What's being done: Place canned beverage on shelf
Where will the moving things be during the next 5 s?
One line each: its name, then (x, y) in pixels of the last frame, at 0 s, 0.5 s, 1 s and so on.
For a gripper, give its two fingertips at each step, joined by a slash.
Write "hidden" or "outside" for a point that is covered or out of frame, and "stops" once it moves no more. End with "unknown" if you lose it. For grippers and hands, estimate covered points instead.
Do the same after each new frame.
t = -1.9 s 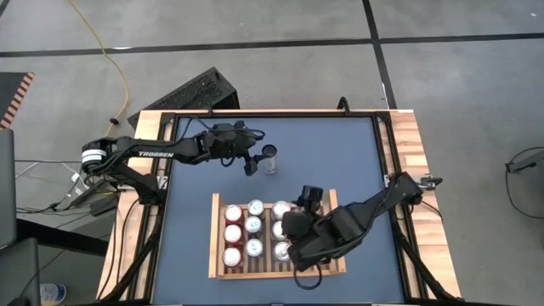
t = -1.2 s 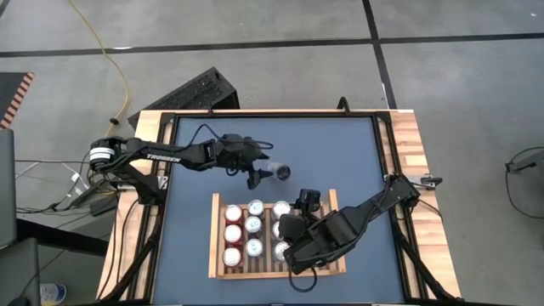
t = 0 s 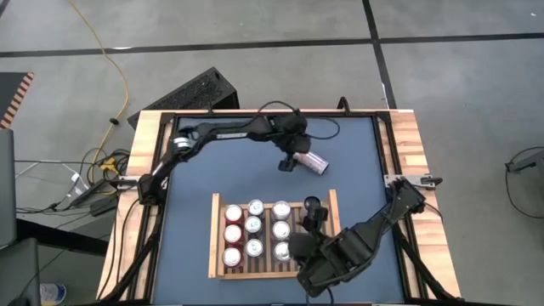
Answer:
white can with black lid: (310, 161) (313, 158) (313, 162) (313, 145) (278, 109) (259, 122) (265, 130) stops
robot's left gripper: (304, 149)/(301, 164) (300, 153)/(297, 167) (301, 159)/(300, 169) (306, 144)/(306, 155) (262, 115)/(267, 126) (247, 123)/(257, 135) (254, 133)/(265, 145) stops
robot's right gripper: (295, 243)/(298, 222) (296, 247)/(300, 225) (296, 248)/(301, 227) (294, 241)/(307, 220) (300, 187)/(319, 169) (283, 133)/(297, 118) (284, 128)/(294, 112) (278, 132)/(287, 116) (274, 132)/(284, 109) (269, 127)/(281, 108) (272, 126)/(281, 106)

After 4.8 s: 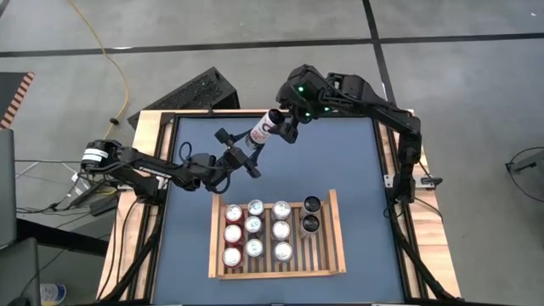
white can with black lid: (265, 129) (266, 131) (265, 129) (265, 130) (274, 134) (285, 141) (300, 176) (312, 227) (311, 254) (307, 252) (306, 252)
robot's left gripper: (253, 130)/(264, 142) (255, 132)/(265, 144) (255, 131)/(265, 144) (255, 132)/(265, 144) (254, 134)/(265, 149) (249, 137)/(259, 153) (225, 135)/(237, 152) (219, 140)/(228, 158) (222, 151)/(228, 170) stops
robot's right gripper: (270, 127)/(280, 107) (270, 126)/(278, 106) (270, 124)/(277, 107) (273, 123)/(276, 114) (277, 128)/(280, 118) (292, 136)/(294, 125) (304, 170)/(304, 158) (323, 230)/(323, 216) (316, 255)/(317, 241) (312, 252)/(313, 240) (318, 250)/(318, 238)

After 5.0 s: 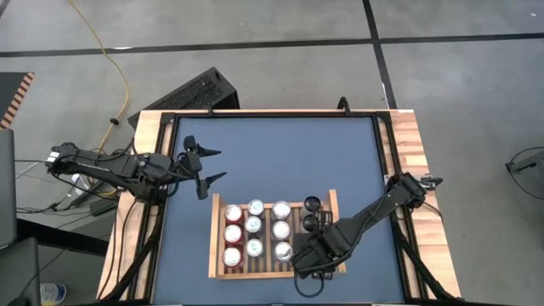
robot's right gripper: (318, 250)/(318, 238) (312, 254)/(312, 242) (314, 253)/(312, 241) (317, 254)/(314, 242) (315, 254)/(313, 242) (316, 254)/(312, 242) (314, 255)/(310, 243) (312, 255)/(308, 243) (313, 257)/(309, 246) (315, 257)/(310, 245) (312, 258)/(307, 240)

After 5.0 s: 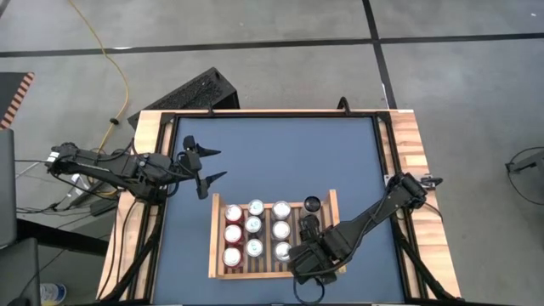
robot's left gripper: (221, 153)/(227, 171) (221, 153)/(227, 171) (221, 153)/(227, 171) (218, 163)/(217, 184) (200, 174)/(188, 194) (200, 184)/(187, 204) (204, 180)/(195, 200) (195, 176)/(185, 194) (210, 184)/(202, 200) (213, 185)/(207, 201) (213, 186)/(207, 202)
robot's right gripper: (312, 258)/(307, 240) (315, 255)/(312, 237) (313, 256)/(310, 238) (304, 237)/(302, 216) (316, 211)/(314, 188) (348, 198)/(339, 175) (362, 188)/(354, 168) (373, 188)/(366, 169) (363, 189)/(357, 172) (351, 197)/(346, 181) (346, 199)/(342, 183)

